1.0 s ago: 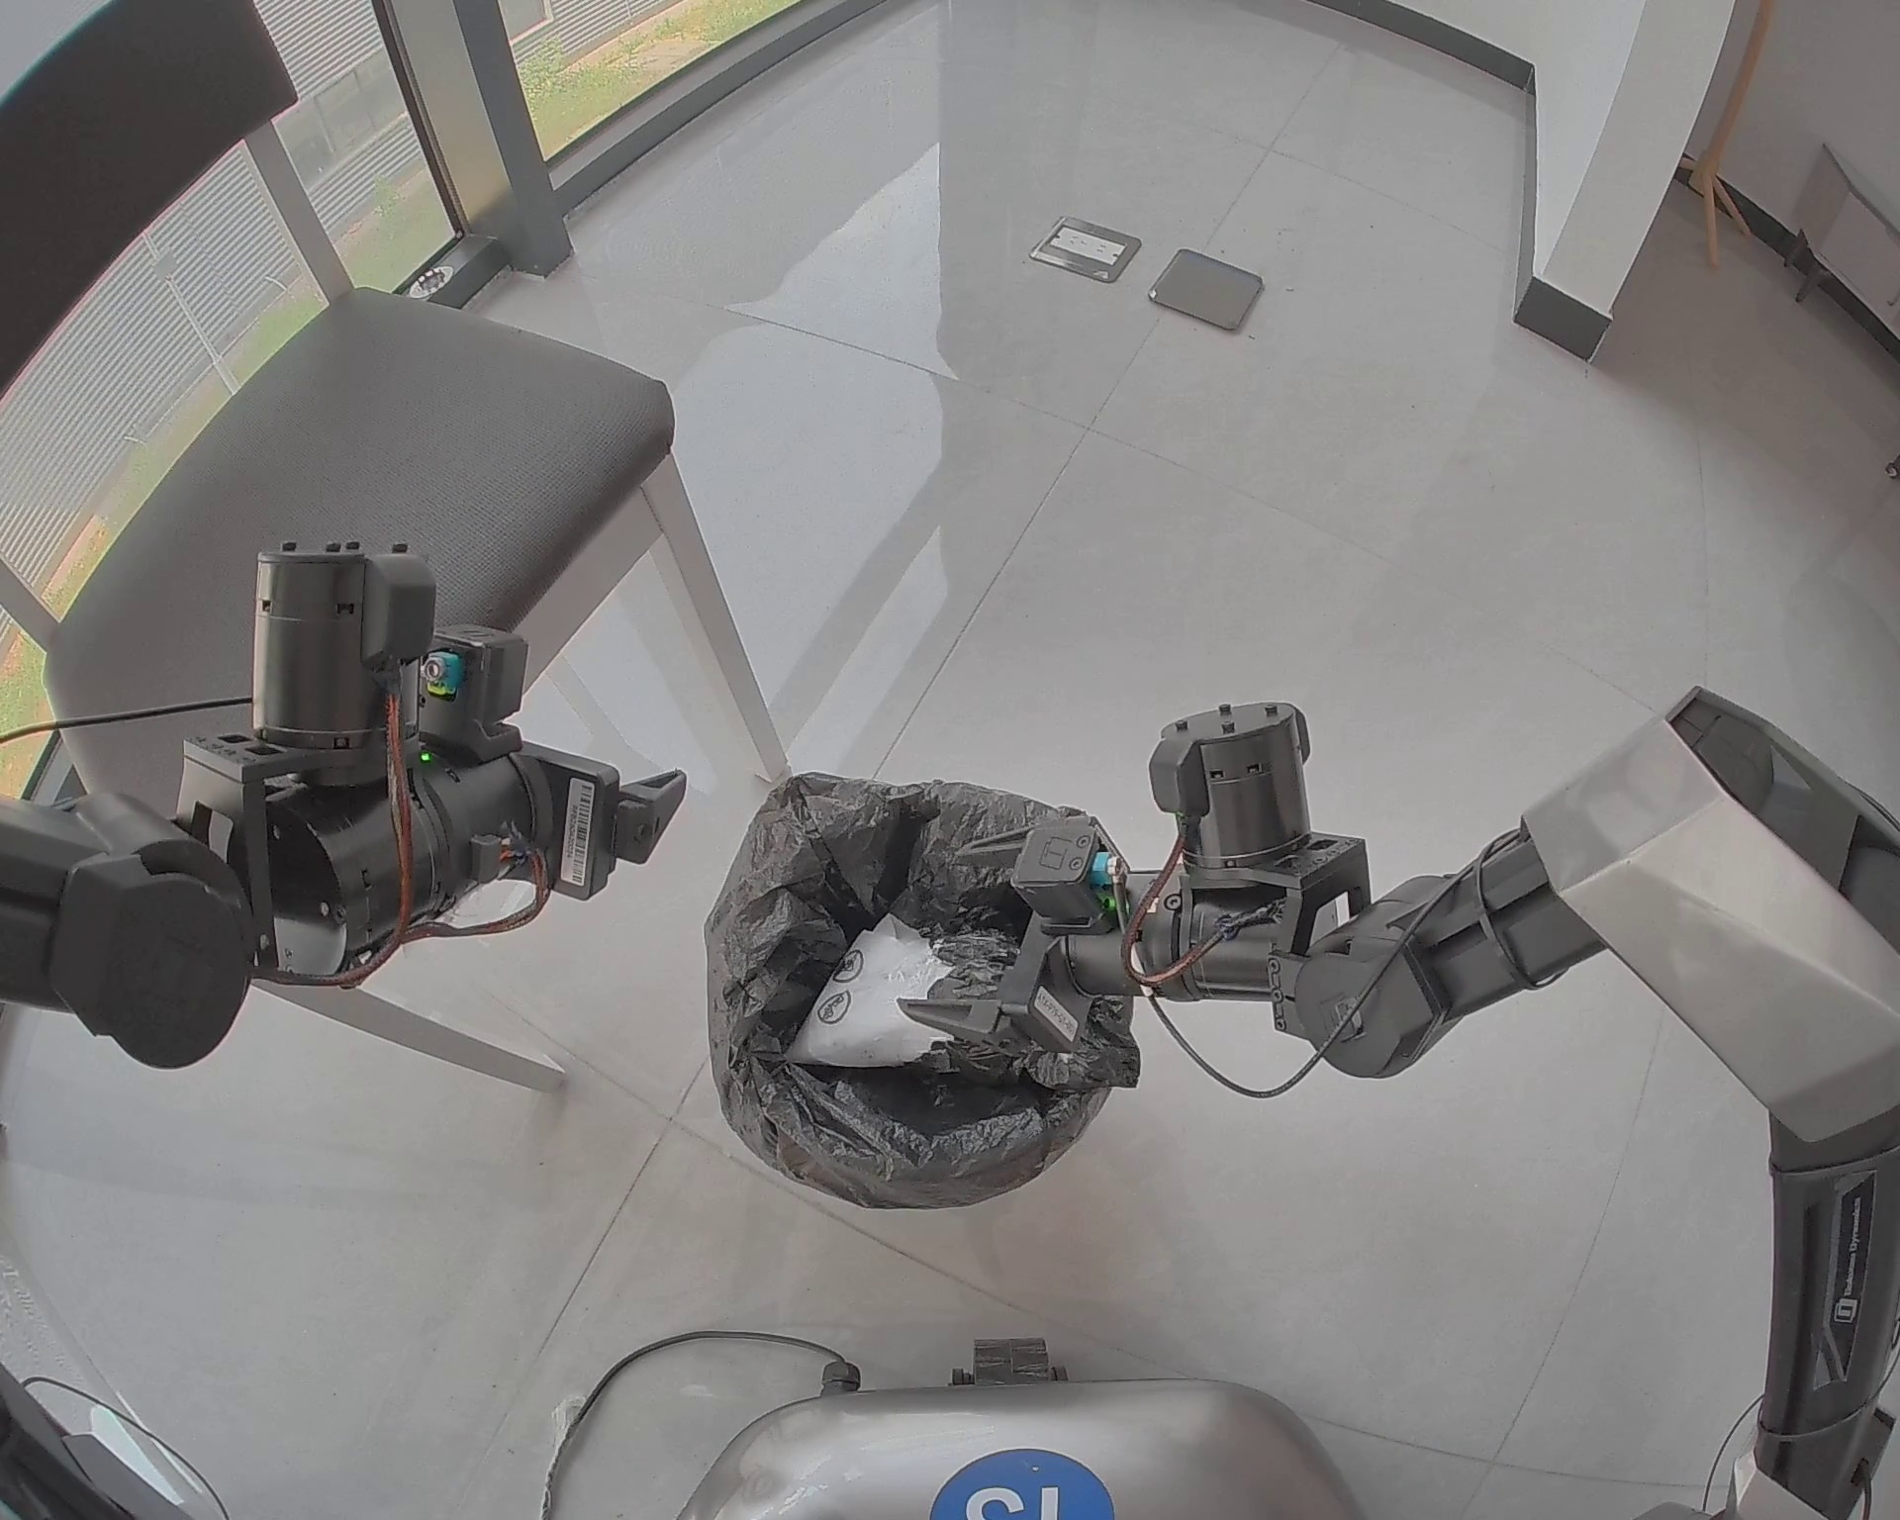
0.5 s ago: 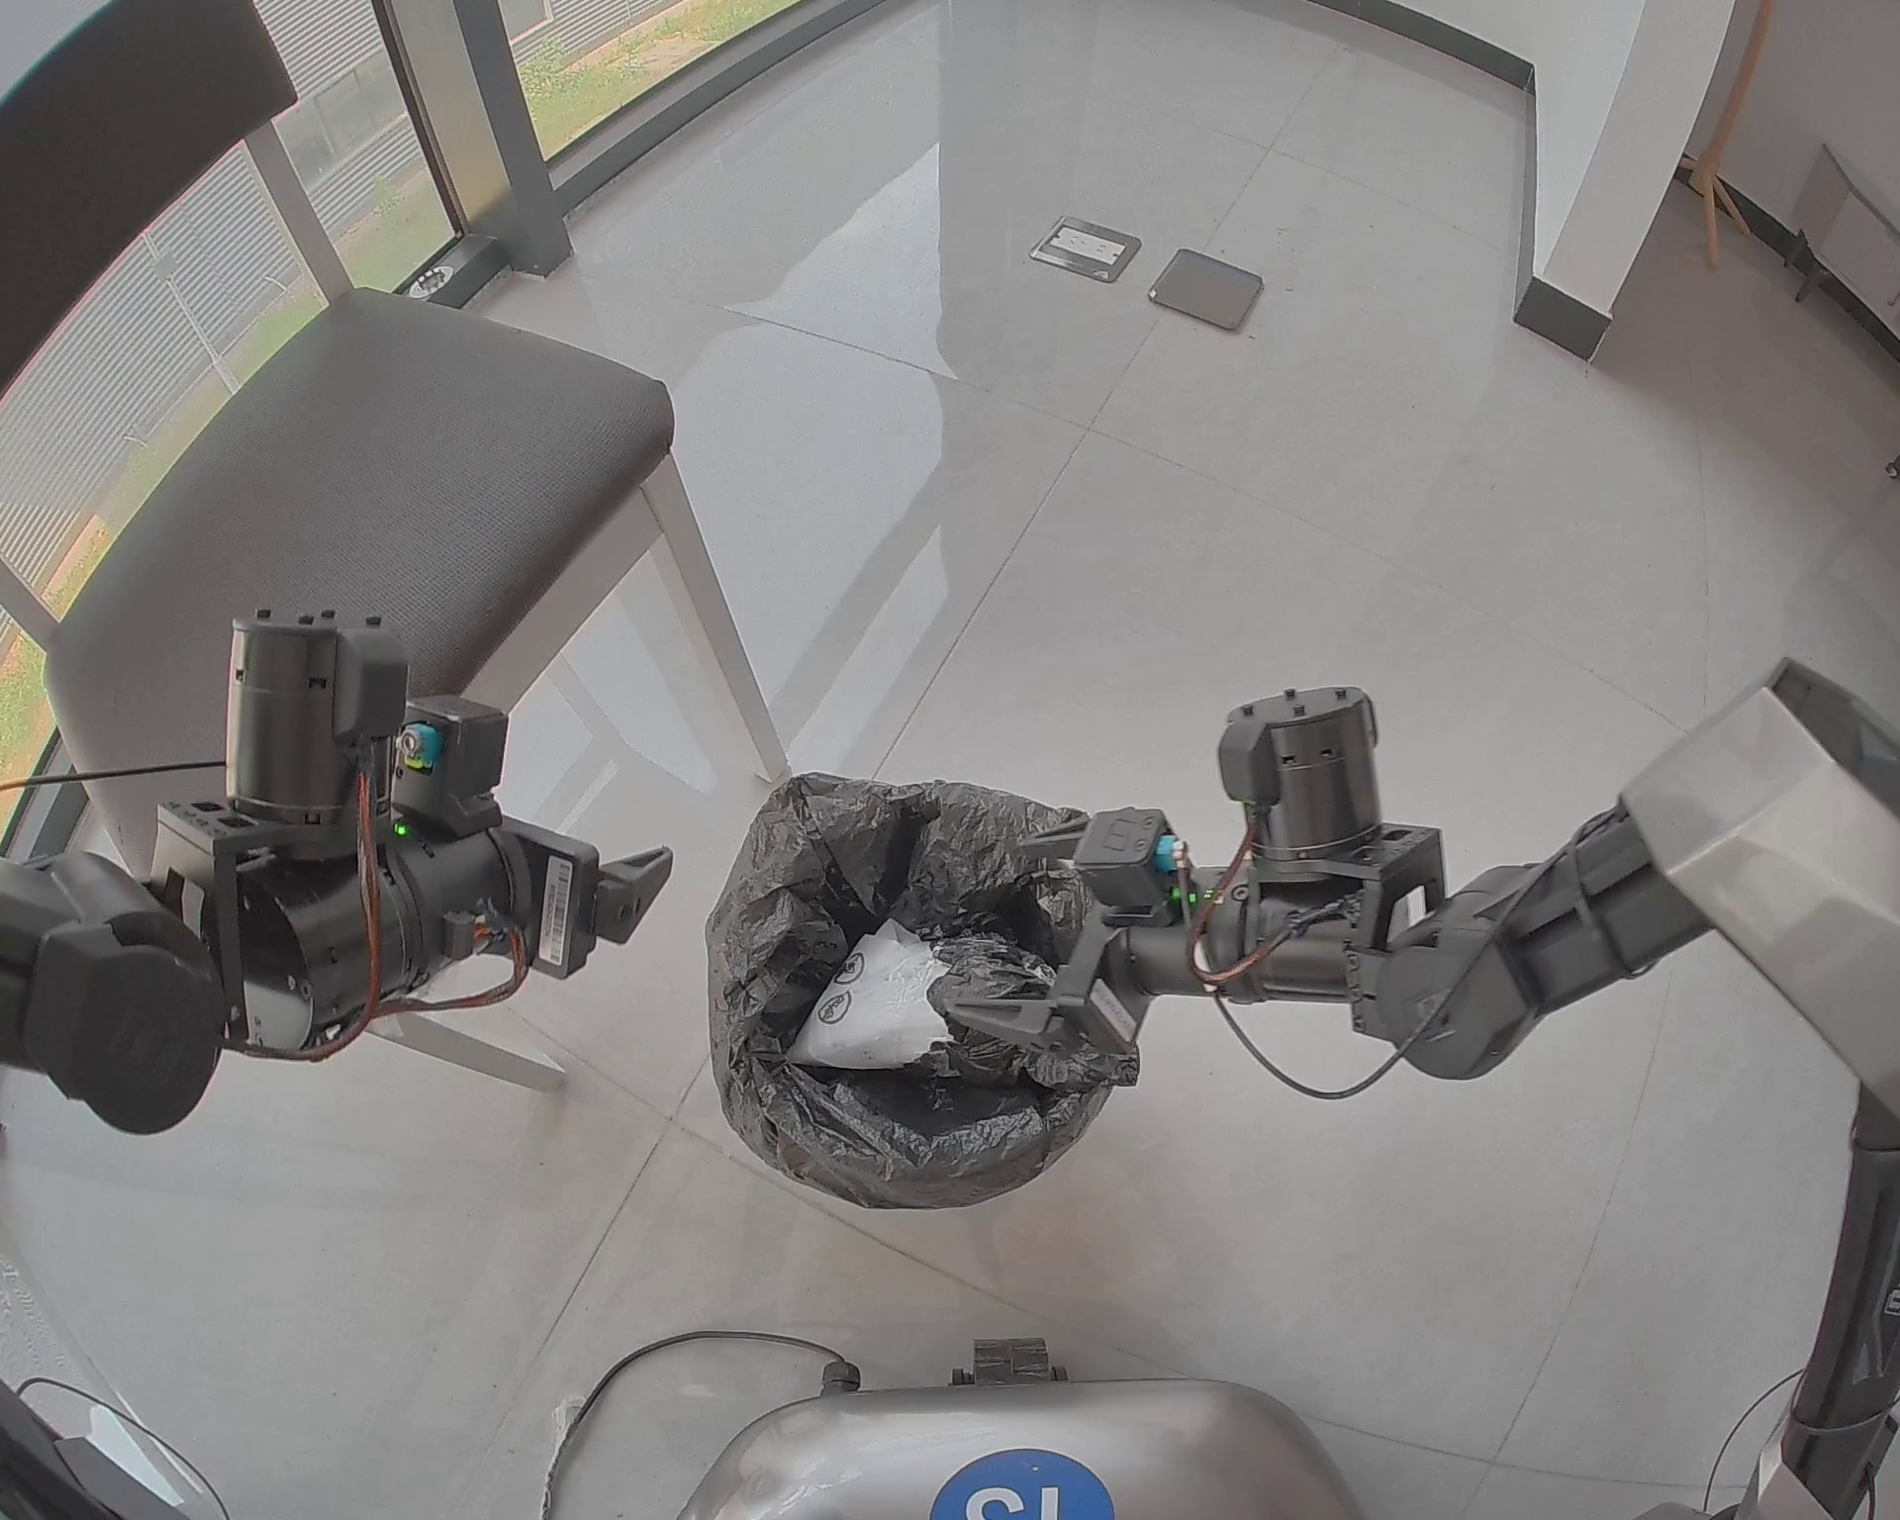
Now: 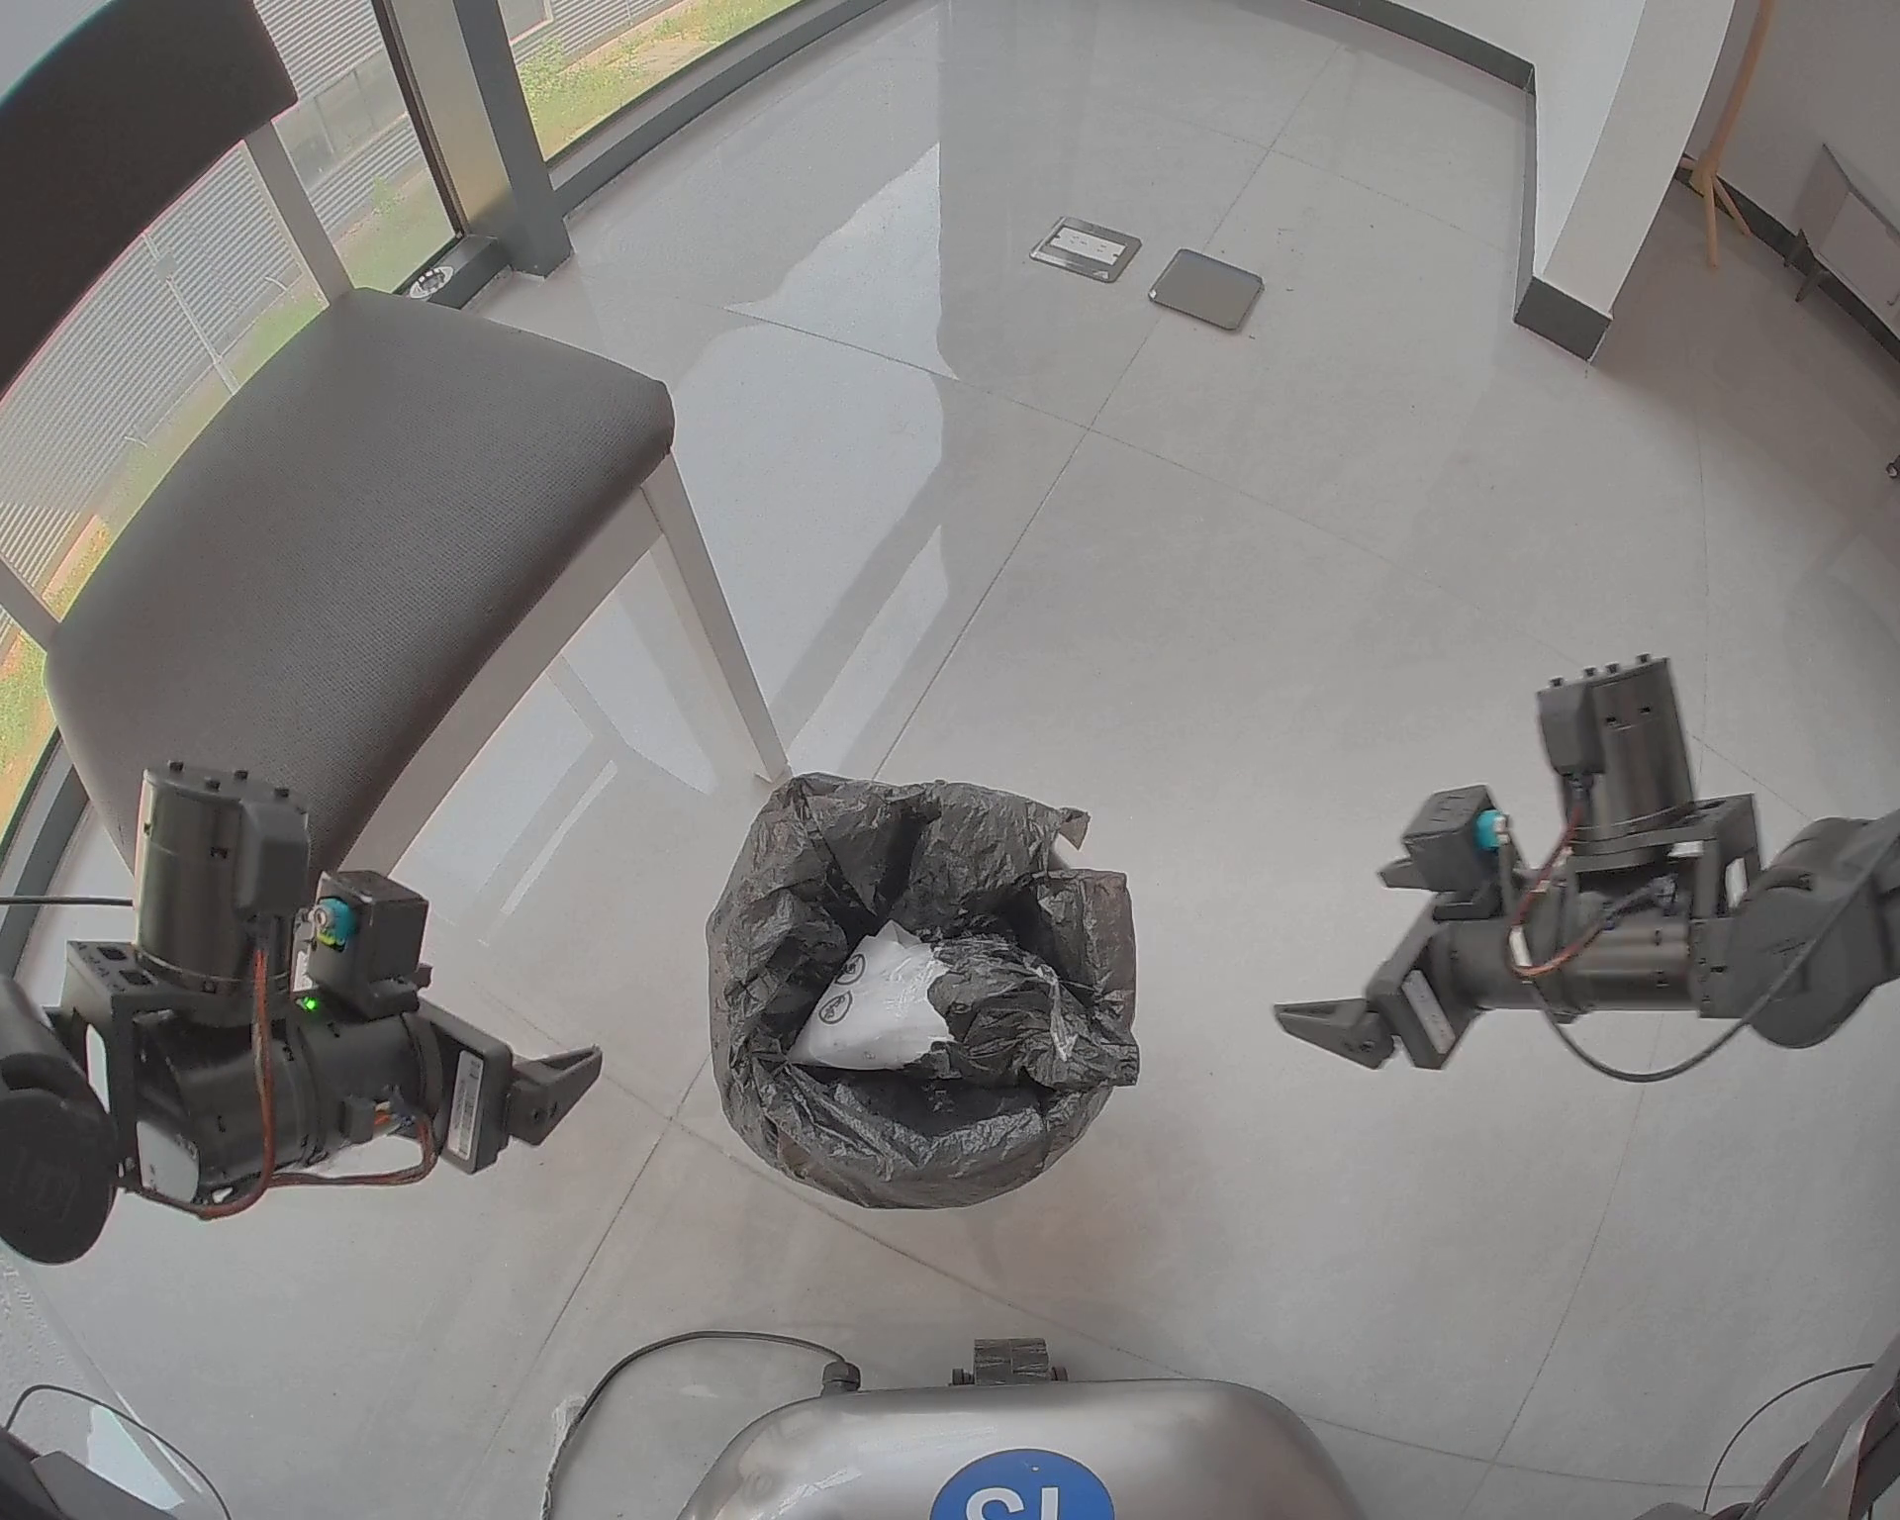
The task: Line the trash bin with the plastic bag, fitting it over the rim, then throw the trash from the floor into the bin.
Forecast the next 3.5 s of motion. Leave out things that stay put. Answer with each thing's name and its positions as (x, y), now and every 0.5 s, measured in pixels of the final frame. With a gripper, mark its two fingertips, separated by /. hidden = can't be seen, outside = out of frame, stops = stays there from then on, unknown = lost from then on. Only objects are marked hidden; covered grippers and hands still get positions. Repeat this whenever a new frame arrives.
robot's left gripper: (433, 976)/(593, 1062) (238, 1094)/(394, 1208) outside/(73, 1326) outside/(56, 1486) outside/(9, 1270) (38, 1221)/(173, 1276) (87, 1262)/(224, 1333) (82, 1260)/(219, 1333)
robot's right gripper: (1279, 1009)/(1383, 882) (1706, 1015)/(1817, 910) outside (1889, 1326)/outside (1855, 1242)/outside (1830, 1242)/outside (1787, 1282)/(1898, 1196) (1751, 1333)/(1854, 1218)

